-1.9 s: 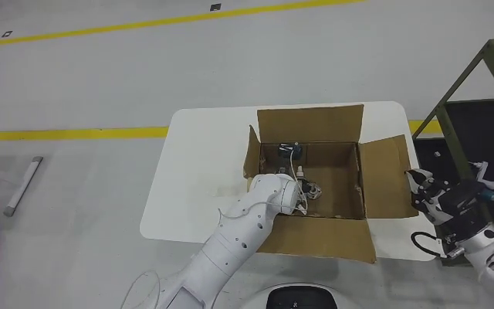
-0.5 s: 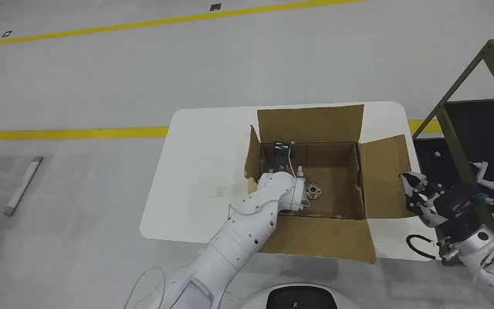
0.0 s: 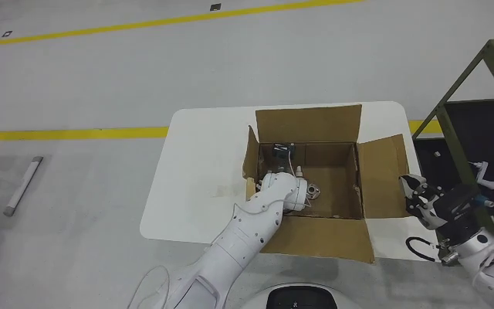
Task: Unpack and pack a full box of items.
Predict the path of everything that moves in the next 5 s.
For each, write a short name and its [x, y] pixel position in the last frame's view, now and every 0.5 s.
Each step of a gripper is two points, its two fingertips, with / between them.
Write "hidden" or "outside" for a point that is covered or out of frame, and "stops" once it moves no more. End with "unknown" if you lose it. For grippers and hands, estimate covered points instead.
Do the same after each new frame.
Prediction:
cardboard box: [315, 181] [315, 181] [313, 182] [312, 182] [312, 182] [313, 181] [315, 180] [316, 180] [320, 182] [330, 176] [333, 174]
clear plastic bottle: [280, 191] [275, 189] [273, 189] [273, 189] [272, 189] hidden hidden [289, 148] [282, 137] [259, 121] [228, 126]
white spray bottle: [299, 185] [299, 185] [298, 185] [298, 185] [298, 185] [298, 184] [297, 181] [297, 180] [302, 182] [313, 183] [316, 182]
round metal flange: [312, 191] [312, 191] [310, 192] [310, 192] [310, 192] [310, 190] [310, 188] [310, 188] [313, 188] [326, 188] [330, 187]
robot's left gripper: [265, 177]/[297, 184] [266, 178]/[291, 185] [259, 177]/[294, 187] [258, 181]/[294, 189] [259, 187]/[293, 194] [267, 188]/[287, 191] [274, 166]/[297, 168] [281, 155]/[306, 157] [271, 141]/[296, 142] [250, 125]/[275, 125] [218, 124]/[244, 123]
robot's right gripper: [397, 177]/[397, 176] [398, 175]/[398, 175] [398, 175]/[399, 175] [398, 176]/[399, 175] [399, 176]/[400, 176] [401, 175]/[401, 175] [444, 170]/[460, 166] [402, 194]/[413, 192] [401, 195]/[402, 195] [423, 174]/[423, 174] [423, 169]/[443, 162]

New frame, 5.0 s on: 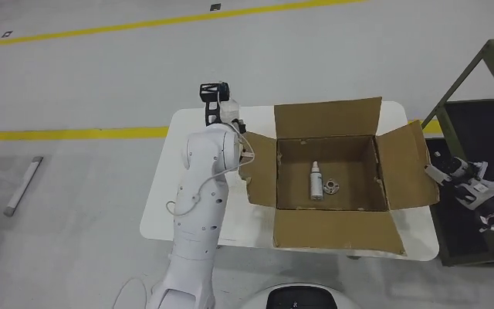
clear plastic bottle: [228, 126] hidden [226, 199] [228, 204] [231, 206] stops
robot's left gripper: [218, 124]/[244, 123] [197, 149]/[220, 152] [208, 186]/[229, 192] [213, 193]/[234, 199] [215, 204]/[242, 211] [206, 197]/[245, 204] [207, 165]/[250, 168] [225, 135]/[268, 146] [254, 124]/[293, 147] [250, 136]/[288, 162] [227, 147]/[265, 169]
robot's right gripper: [423, 169]/[443, 162] [443, 158]/[484, 144] [433, 156]/[476, 132] [425, 160]/[467, 134] [397, 174]/[432, 145] [347, 190]/[376, 158] [339, 187]/[368, 157] [334, 185]/[366, 158] [328, 193]/[359, 167] [325, 189]/[356, 164] [326, 194]/[357, 170]

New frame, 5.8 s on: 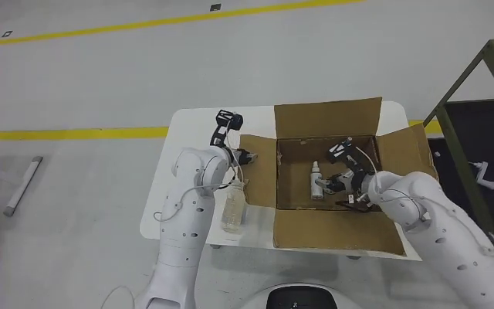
white spray bottle: [316, 182] [316, 182] [316, 182] [315, 182] [310, 183] [309, 172] [370, 135] [492, 154] [452, 214] [434, 220] [417, 226]
robot's right gripper: [314, 184]/[348, 161] [307, 187]/[340, 162] [299, 184]/[337, 168] [291, 184]/[327, 171] [294, 182]/[313, 176] [302, 169]/[310, 166] [362, 124]/[374, 123] [483, 150]/outside [440, 208]/[453, 210] [403, 213]/[414, 213] [398, 216]/[409, 216]

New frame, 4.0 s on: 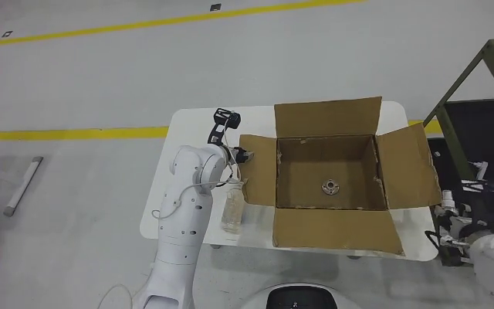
white spray bottle: [452, 214] [434, 220] [417, 226] [406, 230] [406, 230] [405, 230] hidden hidden hidden hidden hidden
robot's right gripper: [440, 208]/[453, 210] [403, 213]/[414, 213] [398, 216]/[409, 216] [387, 211]/[435, 212] [446, 150]/outside [352, 159]/[353, 159] [335, 179]/[335, 179] [332, 175]/[333, 175] [318, 182]/[336, 175] [320, 186]/[336, 178] [319, 188]/[334, 181]

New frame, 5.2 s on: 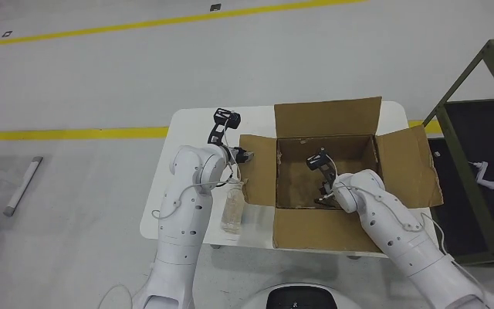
round metal flange: hidden hidden hidden [344, 142] [461, 114] [455, 182] [429, 222] [420, 225] stops
robot's right gripper: [321, 187]/[333, 181] [321, 184]/[334, 178] [324, 184]/[331, 181] [338, 141]/[347, 139] [455, 110]/[468, 111] [456, 176]/[469, 178] [428, 217]/[439, 218] [416, 221]/[427, 222] [413, 205]/[460, 214] [488, 123]/outside [388, 126]/[389, 126]

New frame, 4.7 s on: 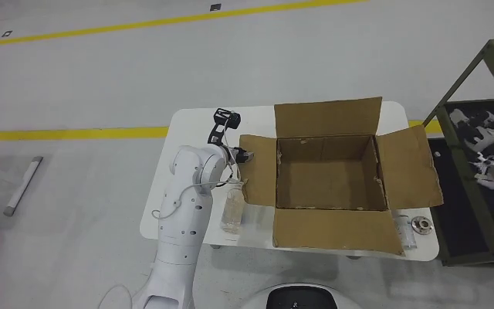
robot's left gripper: [215, 143]/[255, 157] [215, 143]/[255, 157] [215, 143]/[255, 157] [215, 143]/[255, 157] [215, 143]/[255, 157] [212, 130]/[254, 146] [177, 147]/[220, 152] [210, 193]/[246, 206] [213, 193]/[249, 204] [224, 211]/[258, 224] [216, 207]/[251, 218]
robot's right gripper: [449, 110]/[471, 116] [374, 134]/[374, 134] [364, 137]/[364, 137] [352, 137]/[352, 137] [381, 113]/[381, 113] [385, 118]/[386, 118] [364, 123]/[364, 123] [355, 125]/[356, 125] [354, 129]/[355, 129] [365, 136]/[366, 135] [368, 137]/[369, 136]

